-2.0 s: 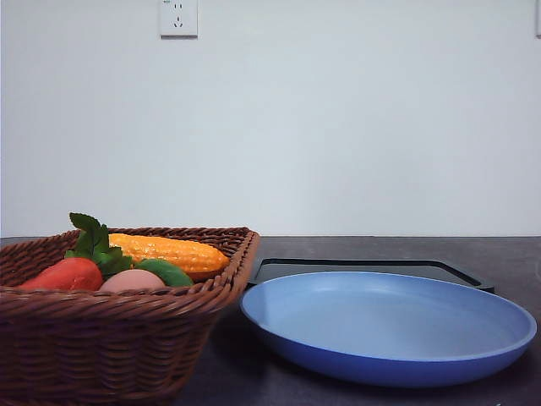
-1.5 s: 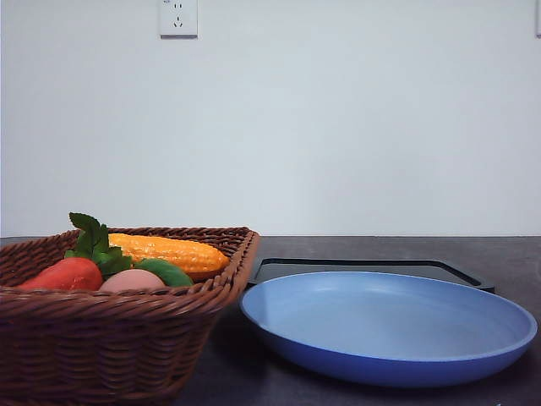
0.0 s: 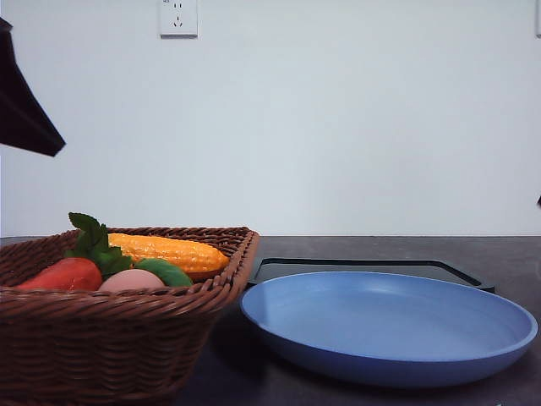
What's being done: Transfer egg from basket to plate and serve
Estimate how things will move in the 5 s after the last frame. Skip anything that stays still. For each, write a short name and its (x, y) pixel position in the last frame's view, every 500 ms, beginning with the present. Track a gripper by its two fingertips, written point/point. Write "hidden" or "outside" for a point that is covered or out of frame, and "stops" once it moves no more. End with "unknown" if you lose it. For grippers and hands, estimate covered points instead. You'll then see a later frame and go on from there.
blue plate: (388, 327) (388, 327) (388, 327) (400, 292) (447, 195) (456, 163) (456, 163) (456, 163) (421, 159) (374, 172) (359, 199)
pinkish-brown egg: (132, 291) (132, 291) (132, 291) (132, 291) (132, 291) (132, 291) (130, 291) (120, 291) (169, 126) (246, 22) (311, 81)
robot's left gripper: (66, 161)/(75, 150) (67, 167)/(92, 139) (67, 168)/(92, 139) (71, 172)/(105, 129) (99, 179)/(143, 140) (111, 297)/(167, 269) (125, 329)/(172, 309) (133, 327)/(155, 318) (168, 163)/(185, 151) (254, 26)/(270, 4) (326, 109)/(348, 87)
robot's right gripper: (527, 207)/outside (494, 285)/(519, 300) (484, 329)/(486, 331) (488, 275)/(488, 275) (539, 165)/(539, 165) outside outside outside (526, 151)/(526, 151) (468, 207)/(468, 207) (461, 224)/(461, 224)

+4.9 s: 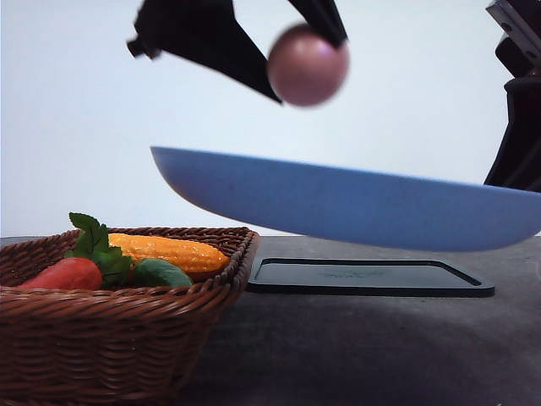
blue plate: (358, 199) (360, 201) (372, 204) (383, 205) (375, 230) (366, 252) (363, 256) (360, 261) stops
pinkish-brown egg: (308, 65) (334, 174) (379, 175) (388, 183) (362, 221) (345, 249) (335, 253) (325, 256) stops
robot's left gripper: (313, 82)/(334, 60) (340, 192)/(366, 176) (327, 198)/(383, 163) (292, 32)/outside outside outside outside outside (109, 42)/(109, 42) (49, 37)/(49, 37) outside
robot's right gripper: (462, 223)/(462, 223) (463, 222)/(463, 222) (465, 222)/(465, 222) (482, 204)/(482, 204) (453, 227)/(453, 227) (418, 261)/(418, 261) (412, 259)/(430, 268) (437, 182)/(443, 184) (426, 34)/(426, 34) outside (459, 107)/(459, 107)

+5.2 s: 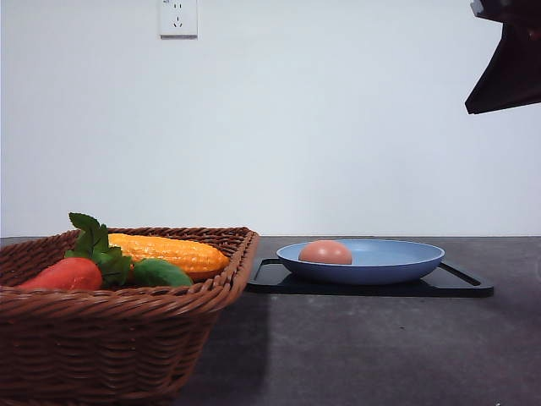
robot's right gripper: (459, 110)/(459, 110) (457, 106)/(457, 106) (457, 105)/(457, 105) (457, 105)/(457, 105) (457, 105)/(457, 105) (457, 105)/(457, 105) (457, 105)/(457, 105) outside outside outside outside

